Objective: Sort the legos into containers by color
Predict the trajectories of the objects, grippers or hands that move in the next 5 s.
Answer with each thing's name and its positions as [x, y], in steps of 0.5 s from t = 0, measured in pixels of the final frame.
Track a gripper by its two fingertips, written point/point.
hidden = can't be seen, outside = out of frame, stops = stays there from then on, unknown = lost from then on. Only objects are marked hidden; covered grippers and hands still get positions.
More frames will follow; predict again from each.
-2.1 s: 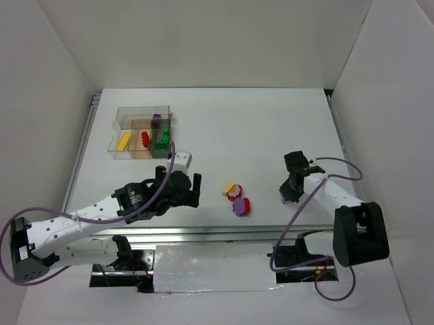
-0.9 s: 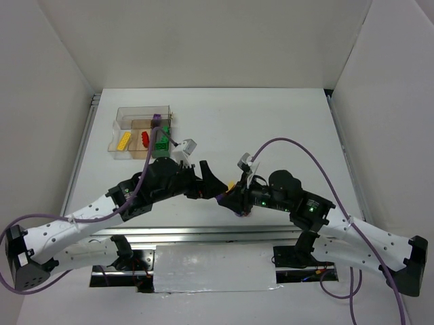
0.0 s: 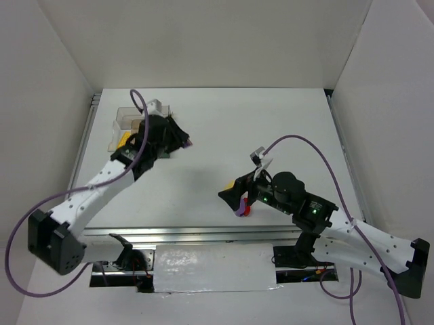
small purple lego: [186, 143] hidden hidden [136, 118] stops
rounded purple lego: [239, 207] [239, 207] [239, 207] [239, 207] [239, 207] [239, 207] [234, 206] [225, 196] [223, 193] [220, 192] [216, 201]
rounded red lego: [246, 207] [246, 207] [246, 207] [246, 207] [246, 207] [246, 207] hidden [235, 196] [233, 194] [230, 191] [227, 201]
robot's left gripper: [179, 139]/[188, 136] [140, 104]/[147, 99] [129, 107]/[145, 97] [124, 103]/[143, 90] [164, 163]/[186, 160] [160, 171]/[182, 169] [178, 171]/[196, 168] [212, 181]/[225, 178] [223, 184]/[229, 183] [220, 181]/[225, 182] [221, 192]/[221, 199]
robot's right gripper: [219, 192]/[236, 180] [227, 195]/[245, 184] [225, 193]/[244, 182] [222, 182]/[245, 179] [232, 203]/[255, 201] [233, 209]/[249, 208] [225, 206]/[241, 203] [218, 193]/[233, 189] [217, 191]/[232, 187] [222, 195]/[238, 186] [228, 209]/[231, 193]

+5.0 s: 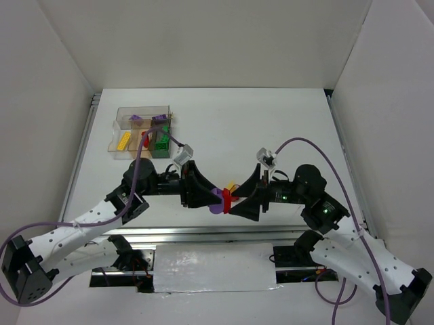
rounded purple lego: [216, 201] [206, 186] [167, 142] [134, 116] [138, 110] [145, 117] [145, 117] hidden hidden [145, 117] [145, 117]
rounded red lego: [227, 201] [232, 197] [239, 185] [232, 187] [226, 183] [198, 172] [151, 144] [142, 139] [138, 139] [140, 142] [140, 142]
robot's left gripper: [221, 192]/[221, 199] [223, 192]/[223, 199] [151, 136]/[158, 132] [123, 107]/[128, 100] [120, 111]/[133, 96] [103, 97]/[118, 80] [99, 145]/[122, 133] [111, 164]/[133, 155] [109, 163]/[132, 154] [119, 163]/[140, 156] [160, 169]/[180, 168]
robot's right gripper: [228, 209]/[231, 193] [226, 204]/[226, 197] [235, 182]/[240, 179] [228, 190]/[233, 189] [226, 183]/[231, 182] [194, 172]/[201, 171] [140, 143]/[147, 144] [132, 131]/[139, 131] [129, 131]/[146, 132] [166, 112]/[188, 114] [241, 173]/[263, 180]

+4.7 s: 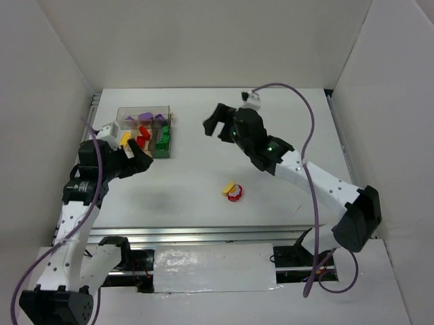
short yellow lego: [229, 188] [229, 188] [229, 188] [229, 188] hidden [224, 183] [223, 183] [224, 185] [224, 198] [222, 204] [195, 184]
red lego with flower print: [235, 193] [235, 193] [235, 193] [234, 193] [232, 192] [231, 190] [229, 190] [230, 191] [232, 204] [232, 211] [231, 201]
robot's left gripper: [131, 164]/[152, 159] [186, 174]/[205, 177] [215, 178]/[234, 185] [226, 190]/[239, 197] [218, 190]/[231, 199] [223, 186]/[233, 199] [222, 185]/[232, 199] [211, 168]/[230, 182] [214, 191]/[221, 213] [225, 202]/[228, 214] [194, 161]/[201, 165]
robot's right gripper: [204, 124]/[227, 129] [256, 161]/[276, 171] [266, 169]/[287, 179] [261, 175]/[282, 183] [257, 176]/[275, 184] [234, 179]/[248, 185] [224, 191]/[230, 192] [234, 181]/[240, 180] [231, 210]/[231, 202] [231, 215]/[230, 207] [232, 200]/[233, 193]

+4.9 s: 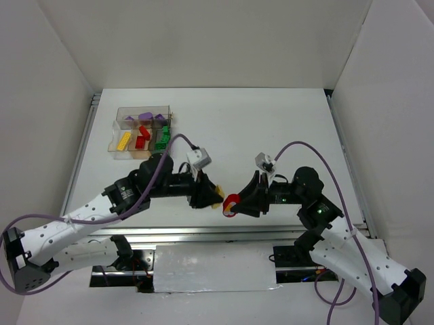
short yellow lego: [218, 196] [132, 147] [117, 126] [122, 134] hidden [122, 135] stops
red lego with flower print: [231, 205] [232, 189] [228, 187] [226, 188] [217, 188] [222, 189] [225, 187] [229, 187] [232, 191] [230, 196] [229, 191]
robot's left gripper: [219, 190]/[223, 197] [114, 135]/[122, 130] [111, 126]/[117, 121] [107, 136]/[123, 123] [172, 132]/[185, 131] [217, 183]/[215, 202] [223, 181]/[224, 195] [225, 179]/[227, 195] [217, 174]/[224, 189] [222, 181]/[222, 199] [224, 185]/[223, 203]
robot's right gripper: [231, 208]/[231, 200] [230, 186]/[235, 182] [226, 188]/[230, 185] [224, 188]/[228, 185] [215, 187]/[218, 184] [221, 190]/[221, 184] [223, 188]/[223, 183] [227, 188]/[229, 182] [231, 193]/[231, 185] [229, 196]/[230, 188] [228, 193]/[229, 185]

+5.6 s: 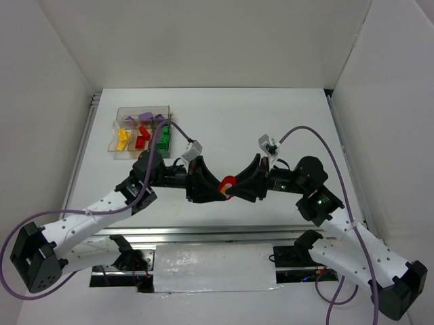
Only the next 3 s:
red lego with flower print: [227, 188] hidden hidden [141, 133] stops
robot's left gripper: [227, 190]/[226, 198] [198, 153]/[205, 154] [142, 139]/[150, 135] [132, 140]/[149, 131] [125, 136]/[147, 127] [105, 166]/[132, 159] [86, 178]/[113, 170]
robot's right gripper: [225, 189]/[226, 182] [231, 172]/[244, 161] [237, 168]/[253, 161] [236, 172]/[252, 163] [250, 165]/[269, 159] [305, 171]/[328, 171] [320, 182]/[344, 184]

